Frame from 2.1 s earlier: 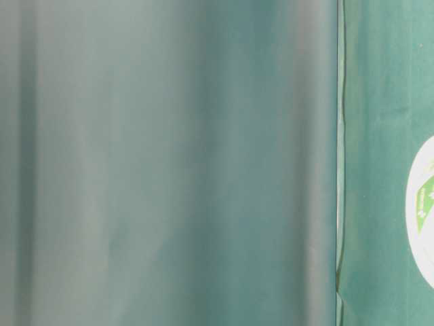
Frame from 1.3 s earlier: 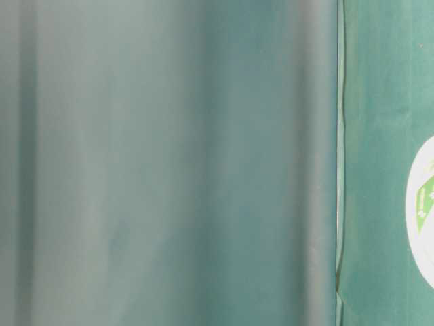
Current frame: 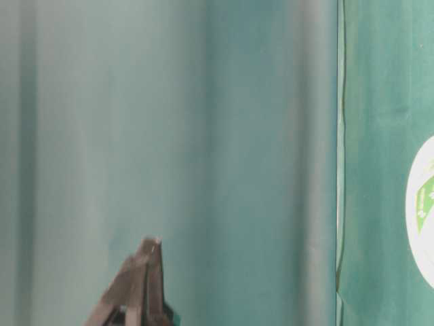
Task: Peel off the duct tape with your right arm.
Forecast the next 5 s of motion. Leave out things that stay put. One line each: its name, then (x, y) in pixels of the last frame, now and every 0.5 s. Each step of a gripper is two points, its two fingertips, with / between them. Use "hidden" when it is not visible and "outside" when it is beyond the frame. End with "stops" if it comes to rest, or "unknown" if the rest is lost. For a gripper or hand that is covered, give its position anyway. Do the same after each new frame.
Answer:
white duct tape roll: (426, 212) (426, 212) (426, 212) (426, 212) (426, 212) (426, 212) (426, 213) (423, 219) (361, 219) (260, 206) (229, 194)
left gripper: (142, 257)/(153, 239) (140, 209)/(155, 199) (222, 248)/(220, 220) (295, 264)/(279, 235) (432, 255)/(417, 231) (433, 252)/(433, 223) (433, 240)/(433, 218) (433, 239)/(433, 226) (390, 249)/(381, 237) (301, 229)/(280, 217) (265, 206)/(248, 197)

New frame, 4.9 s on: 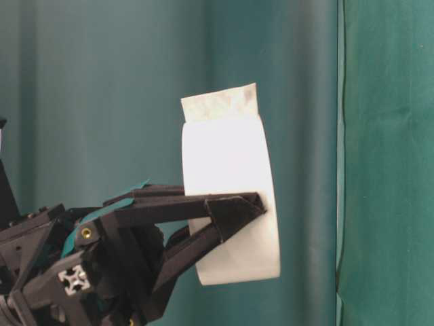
white duct tape roll: (229, 194) (229, 194) (229, 194) (236, 194) (243, 194) (243, 196) (246, 203) (253, 218) (257, 230) (243, 226) (164, 220)
left gripper: (264, 206)/(248, 197) (265, 206)/(248, 198) (264, 205)/(248, 197) (271, 206)/(254, 198) (278, 208)/(261, 199) (280, 210)/(262, 201) (286, 223)/(266, 210) (297, 249)/(275, 228) (309, 278)/(283, 249) (326, 312)/(294, 294) outside
right gripper: outside (227, 41)/(218, 67) (244, 103)/(221, 103) (238, 111)/(225, 109) (233, 117)/(230, 115) (232, 117)/(229, 115) (232, 116)/(229, 114) (233, 114)/(230, 112) (236, 113)/(233, 111) (233, 112)/(230, 110) (232, 111)/(230, 109)

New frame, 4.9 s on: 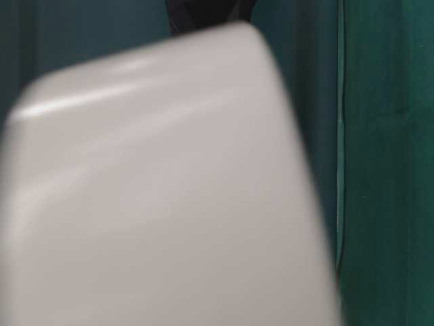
white duct tape roll: (170, 224) (136, 201) (102, 178) (75, 161) (79, 168) (82, 176) (86, 183) (90, 191) (95, 198) (101, 209) (116, 247)
right gripper: (232, 111)/(229, 109) (235, 110)/(233, 108) (239, 109)/(236, 107) (244, 110)/(242, 108) (259, 116)/(256, 114) (273, 122)/(270, 119) (287, 128)/(285, 125) (302, 130)/(299, 128) (316, 133)/(313, 131) (325, 136)/(323, 133) (325, 134)/(322, 131)

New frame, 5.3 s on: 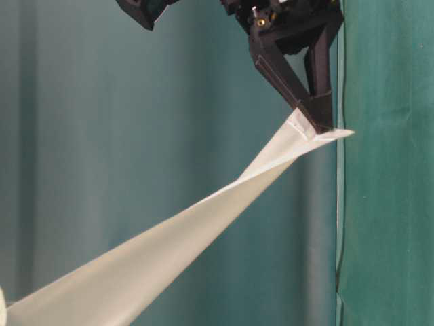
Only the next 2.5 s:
white duct tape roll: (125, 272) (146, 281) (166, 290) (84, 264) (67, 253) (128, 250)
left gripper: outside outside outside outside (37, 267)/(44, 258) (125, 269)/(129, 258)
right gripper: (325, 132)/(322, 130) (328, 108)/(319, 110) (330, 84)/(315, 90) (308, 56)/(294, 67) (298, 47)/(286, 58) (297, 46)/(285, 57)

